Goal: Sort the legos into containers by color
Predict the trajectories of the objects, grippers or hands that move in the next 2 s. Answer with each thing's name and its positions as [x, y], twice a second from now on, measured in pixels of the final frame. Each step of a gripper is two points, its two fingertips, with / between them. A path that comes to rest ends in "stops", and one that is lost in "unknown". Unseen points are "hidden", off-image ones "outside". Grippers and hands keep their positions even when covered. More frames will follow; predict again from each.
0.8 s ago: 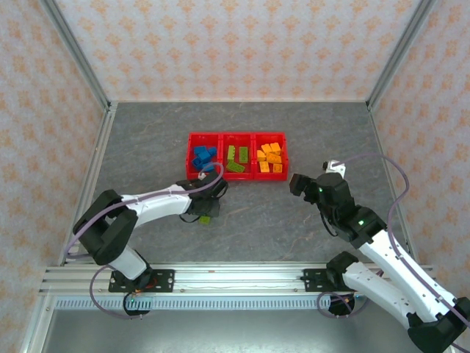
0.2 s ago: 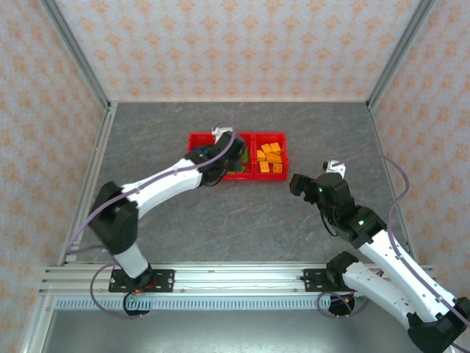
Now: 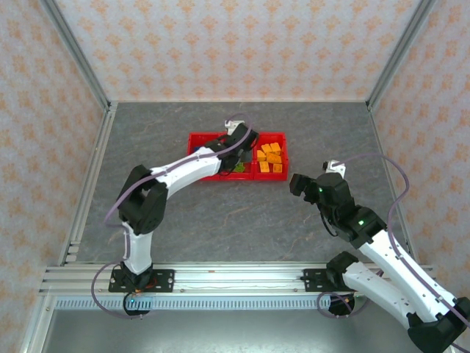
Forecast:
robot's left gripper: [235, 148]/[242, 148] [220, 142]/[244, 140] [178, 149]/[206, 146] [128, 185]/[155, 175] [106, 186]/[132, 170]
robot's right gripper: [298, 176]/[325, 183] [298, 176]/[325, 183] [298, 174]/[325, 182] [313, 161]/[340, 169] [315, 163]/[341, 169]

